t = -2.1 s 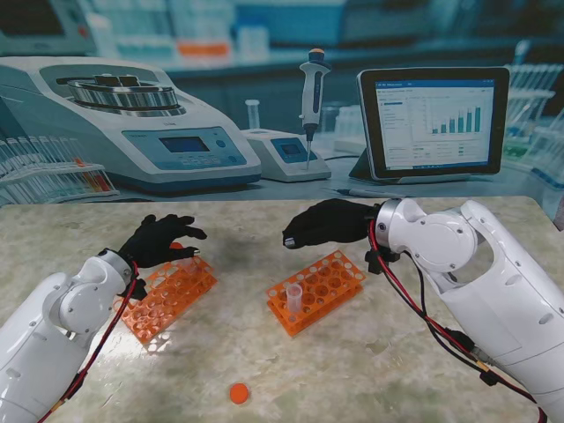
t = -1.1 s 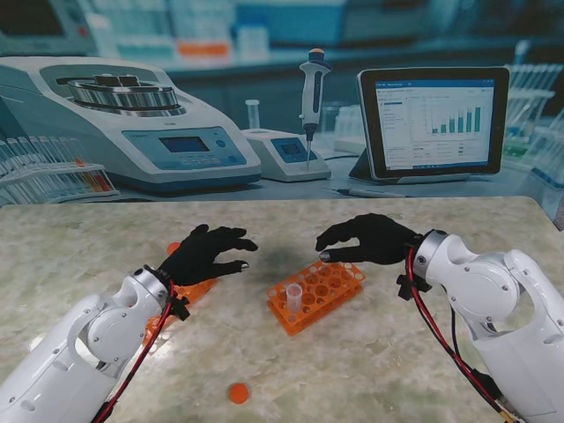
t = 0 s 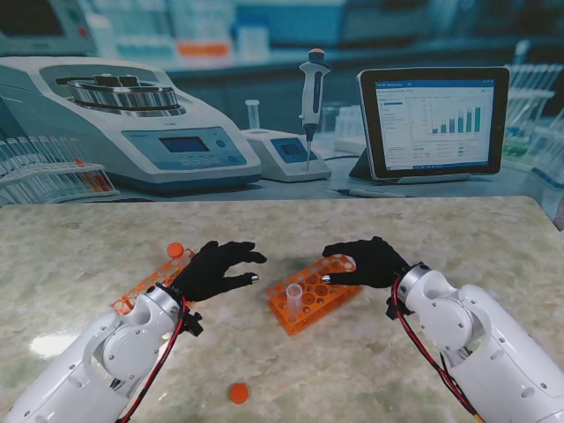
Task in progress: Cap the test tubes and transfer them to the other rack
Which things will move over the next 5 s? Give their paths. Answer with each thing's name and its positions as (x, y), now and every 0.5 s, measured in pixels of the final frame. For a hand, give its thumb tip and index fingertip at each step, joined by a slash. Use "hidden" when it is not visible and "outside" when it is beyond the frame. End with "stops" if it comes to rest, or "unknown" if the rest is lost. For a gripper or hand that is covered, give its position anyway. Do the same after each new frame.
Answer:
right hand: (323, 278)/(323, 254) (320, 275)/(322, 249) (315, 279)/(316, 251) (308, 288)/(308, 257) (302, 297)/(301, 263) (299, 304)/(296, 269) (298, 311)/(293, 275) (291, 313)/(287, 278) (286, 319)/(281, 287) (282, 319)/(278, 297) (280, 313)/(277, 300)

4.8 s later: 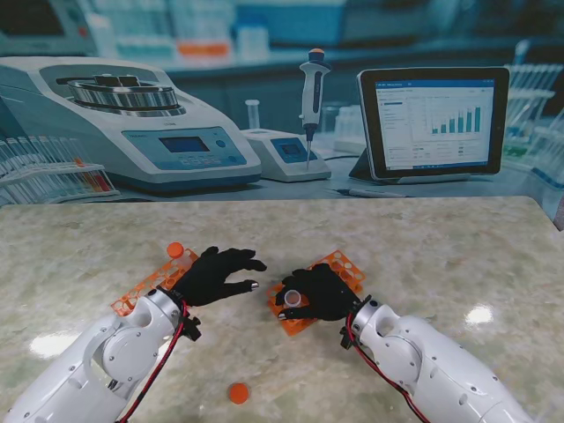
clear plastic test tube: (293, 307) (295, 302) (296, 296) (297, 288) (302, 279) (308, 272) (311, 270) (314, 274) (318, 278) (322, 285) (326, 290)
left hand: (258, 285)/(266, 268) (258, 284)/(266, 268) (257, 284)/(265, 268) (257, 284)/(265, 268) (257, 284)/(265, 268) (257, 284)/(265, 268) (257, 285)/(265, 269) (257, 285)/(265, 270) (256, 287)/(264, 273) (253, 297)/(260, 283) (251, 317)/(257, 302)
right hand: (279, 315)/(277, 302) (280, 310)/(278, 298) (280, 304)/(280, 292) (278, 294)/(280, 283) (280, 285)/(283, 274) (281, 277)/(287, 267) (282, 278)/(287, 266) (285, 287)/(292, 271) (288, 294)/(296, 275) (294, 298)/(301, 279) (298, 301)/(305, 283)

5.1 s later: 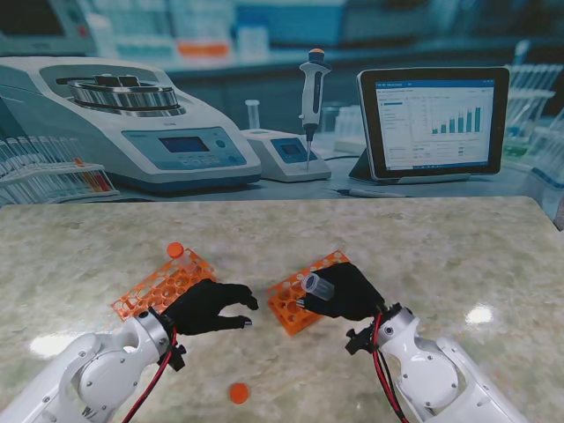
clear plastic test tube: (326, 291) (329, 293) (329, 303) (329, 307) (330, 308) (332, 308) (334, 306) stops
orange screw cap: (238, 393) (238, 393) (238, 393) (238, 393) (237, 394) (236, 393) (237, 383) (236, 369) (234, 358) (235, 350) (236, 349)
left hand: (251, 323)/(256, 308) (253, 350)/(263, 331) (246, 378)/(260, 356) (241, 402)/(258, 379) (235, 412)/(253, 394) (235, 408)/(249, 398) (236, 391)/(249, 390) (237, 376)/(248, 377) (236, 364)/(246, 366) (237, 357)/(247, 360) (237, 356)/(245, 359)
right hand: (298, 302)/(305, 284) (300, 305)/(308, 286) (300, 314)/(308, 294) (299, 318)/(306, 298) (300, 318)/(307, 299) (302, 317)/(309, 298) (304, 316)/(311, 296) stops

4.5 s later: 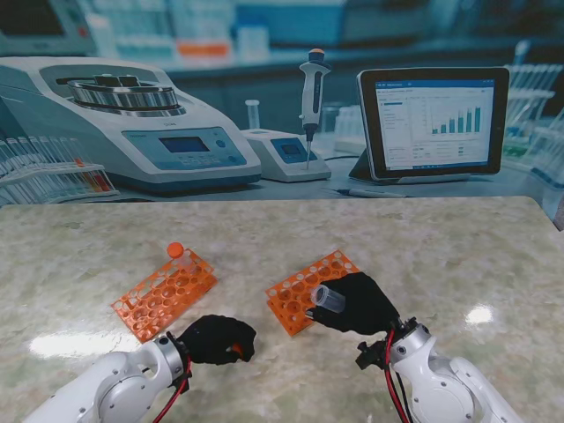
orange screw cap: (235, 350) (236, 349) (237, 348) (239, 345) (241, 341) (243, 333) (247, 325) (253, 315) (258, 304) (267, 293) (277, 281)
left hand: (237, 357)/(247, 360) (237, 356)/(245, 359) (237, 355)/(244, 358) (239, 353)/(246, 356) (240, 349)/(247, 352) (243, 340)/(250, 344) (246, 331)/(254, 336) (253, 321)/(260, 326) (258, 311)/(265, 316) (266, 299)/(274, 304) (273, 287)/(280, 293)

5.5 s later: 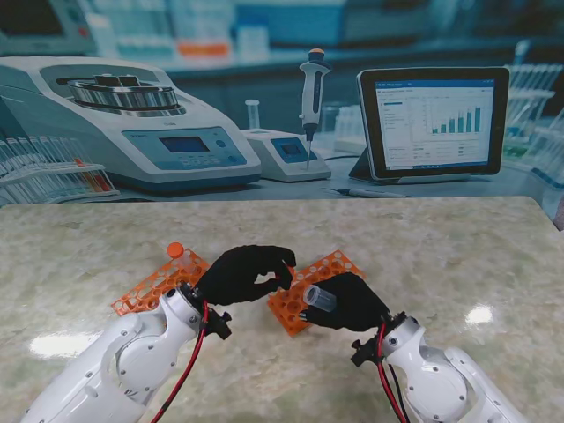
orange screw cap: (285, 275) (290, 276) (301, 280) (305, 280) (306, 281) (307, 282) (307, 283) (308, 284) (310, 283) (312, 282) (321, 286)
left hand: (280, 283)/(286, 287) (285, 286)/(291, 291) (293, 291)/(300, 296) (299, 292)/(307, 297) (301, 292)/(309, 298) (302, 293)/(310, 298) (302, 295)/(311, 299) (303, 295)/(313, 299) (305, 295)/(315, 297) stops

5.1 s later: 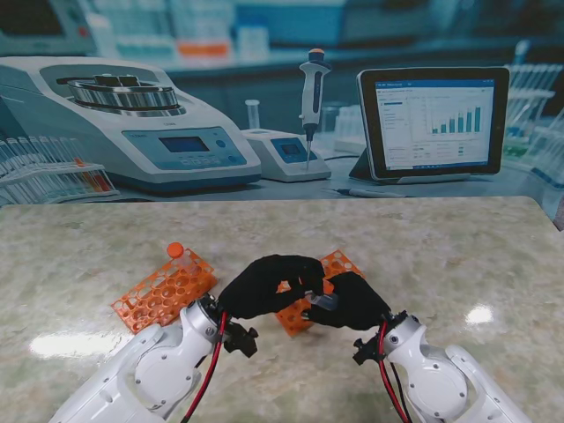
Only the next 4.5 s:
left hand: (306, 293)/(319, 293) (303, 296)/(316, 299) (300, 299)/(316, 299) (298, 301)/(316, 300) (297, 302)/(316, 301) (298, 304)/(316, 302) (298, 307)/(314, 303) (297, 308)/(314, 305) (297, 305)/(313, 305) (299, 302)/(314, 303)

